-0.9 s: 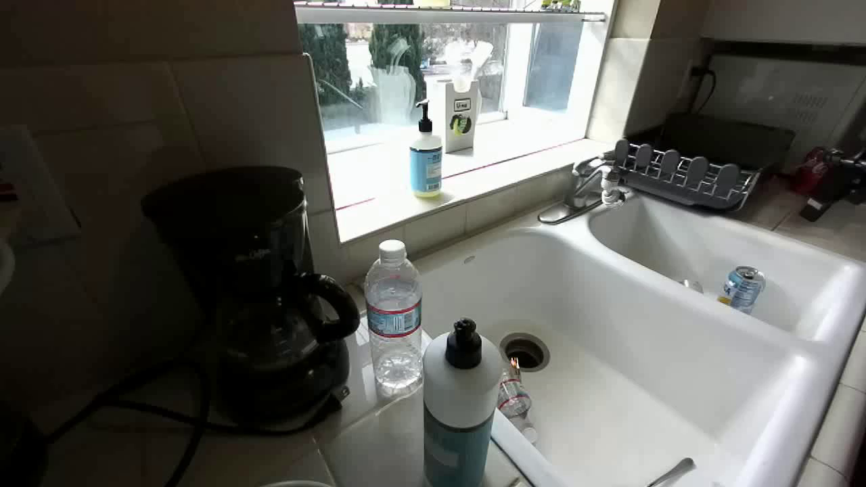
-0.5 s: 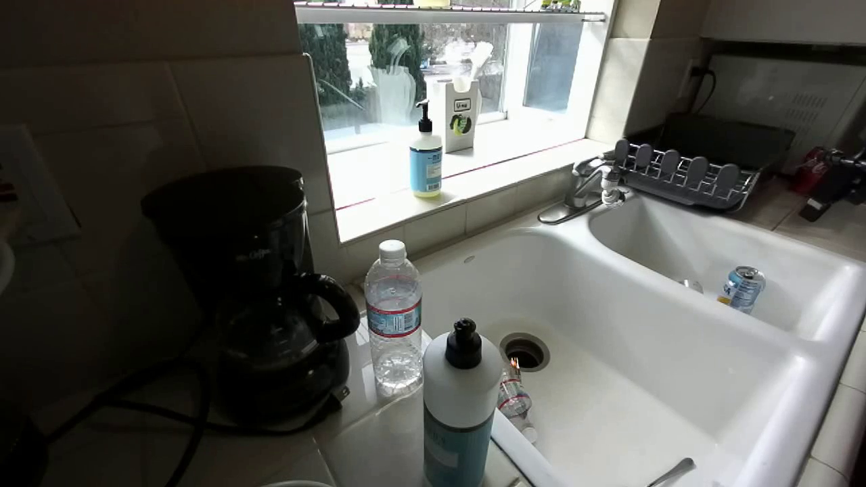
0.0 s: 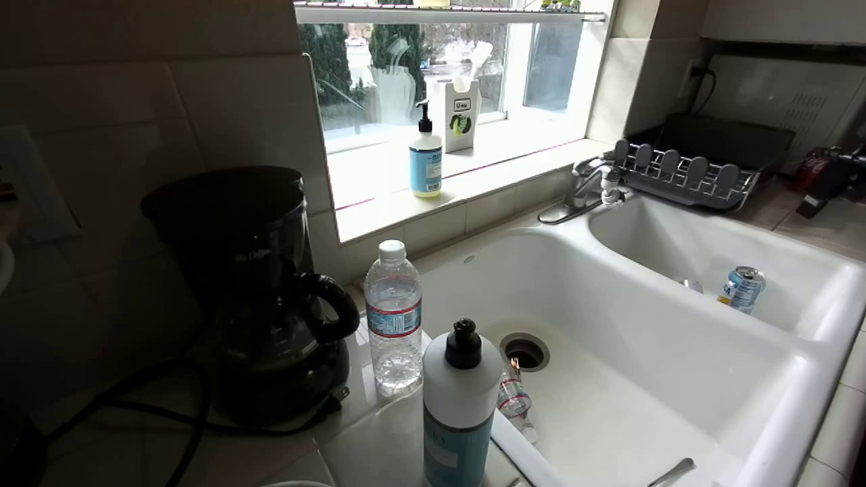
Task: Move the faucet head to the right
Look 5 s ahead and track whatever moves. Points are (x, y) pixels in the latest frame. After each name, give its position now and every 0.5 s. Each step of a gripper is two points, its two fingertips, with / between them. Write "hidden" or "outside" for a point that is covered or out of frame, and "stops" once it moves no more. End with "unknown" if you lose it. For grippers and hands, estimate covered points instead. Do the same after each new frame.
black robot gripper: (804, 214)/(852, 202) (752, 155)/(792, 174) (704, 134)/(765, 133) (681, 136)/(745, 139) (626, 139)/(689, 147) (624, 147)/(684, 153) (621, 154)/(680, 159) (619, 160)/(677, 164) (621, 162)/(681, 165) (623, 164)/(684, 166) (612, 161)/(673, 163)

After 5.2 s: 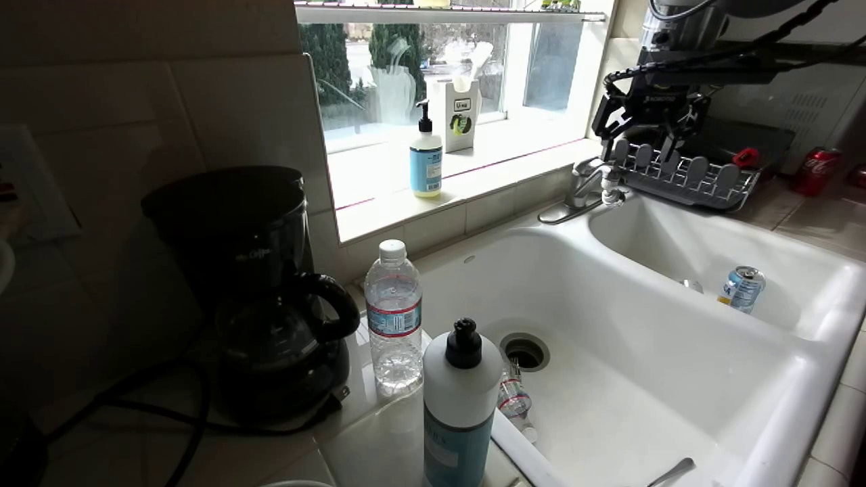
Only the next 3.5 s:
chrome faucet spout with white head: (595, 188) (596, 188) (598, 188) (614, 188) (631, 186) (643, 183) stops
black robot gripper: (604, 158)/(663, 161) (591, 175)/(648, 172) (605, 179)/(664, 176) (634, 181)/(697, 177) (673, 182)/(735, 177) (708, 185)/(769, 177) (737, 175)/(799, 167) (752, 164)/(816, 157)

